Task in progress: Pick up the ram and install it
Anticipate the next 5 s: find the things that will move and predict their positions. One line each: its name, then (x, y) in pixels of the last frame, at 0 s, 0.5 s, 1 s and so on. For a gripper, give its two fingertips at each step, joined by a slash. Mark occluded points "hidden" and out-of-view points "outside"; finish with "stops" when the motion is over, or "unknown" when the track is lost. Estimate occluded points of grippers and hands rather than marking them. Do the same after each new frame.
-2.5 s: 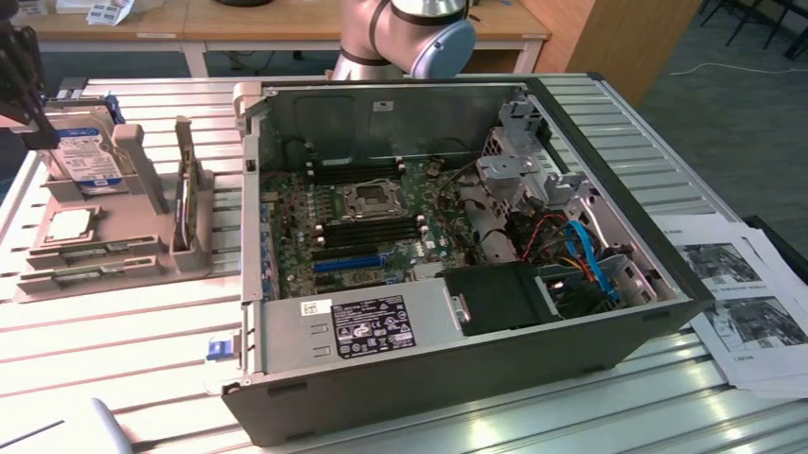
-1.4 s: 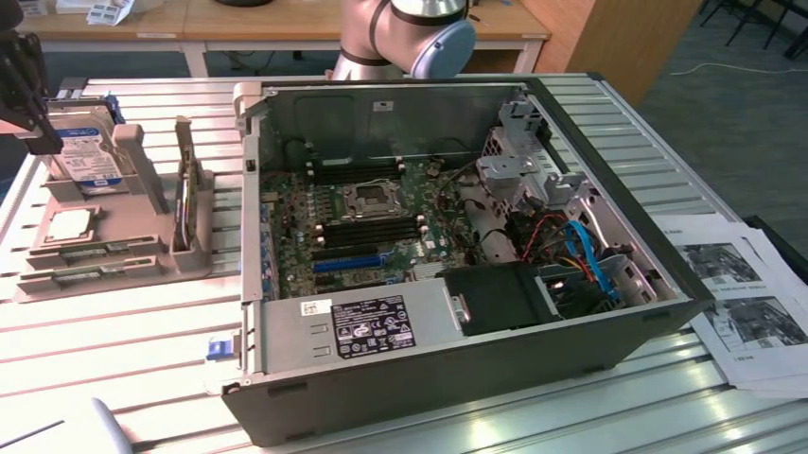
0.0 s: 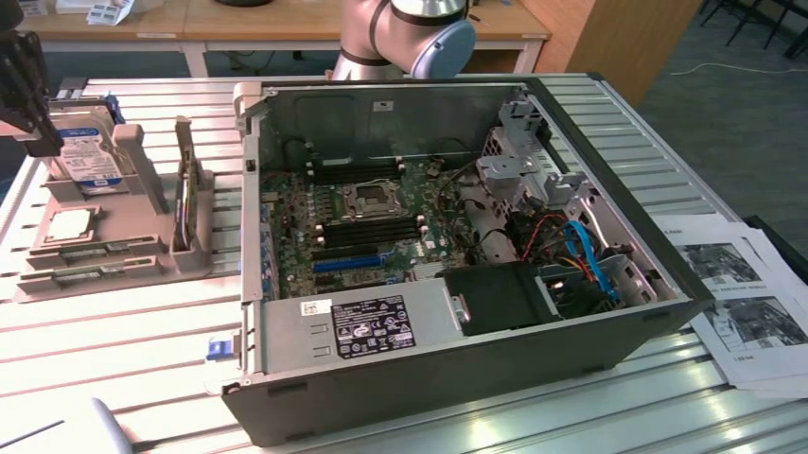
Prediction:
black robot gripper: (44, 155)/(54, 146) (43, 157)/(55, 146) (42, 159)/(55, 145) (43, 161)/(57, 146) (47, 165)/(59, 149) (50, 169)/(62, 154) (54, 175)/(66, 160) (58, 180)/(70, 165) (62, 186)/(73, 171) (66, 192)/(77, 177) (67, 195)/(79, 180)

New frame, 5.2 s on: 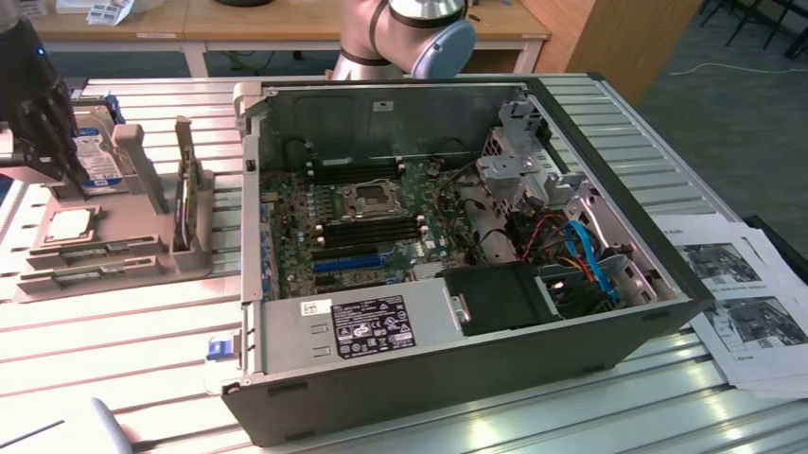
black robot gripper: (68, 197)/(80, 182) (70, 200)/(81, 185) (71, 202)/(83, 188) (73, 204)/(84, 190) (75, 206)/(85, 192) (76, 207)/(86, 193) (76, 209)/(86, 196) (75, 211)/(85, 199) (74, 213)/(85, 204) stops

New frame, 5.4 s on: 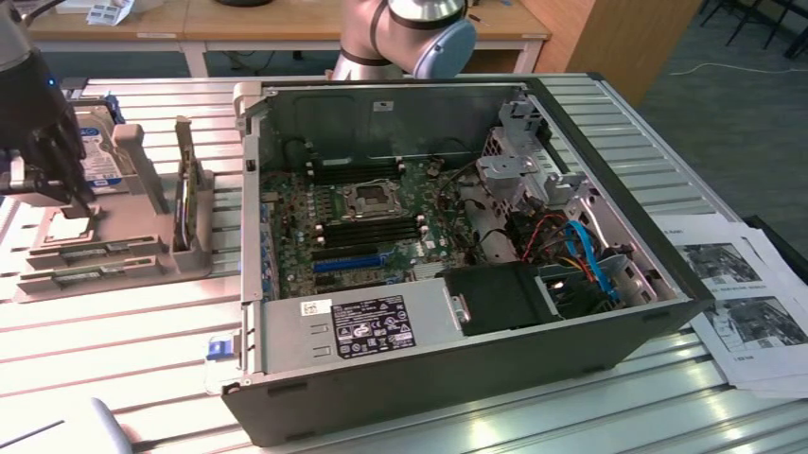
black robot gripper: (77, 217)/(87, 209) (79, 220)/(89, 213) (81, 224)/(91, 216) (83, 226)/(93, 219) (84, 229)/(94, 221) (86, 232)/(96, 224) (87, 234)/(97, 226) (88, 236)/(98, 228) stops

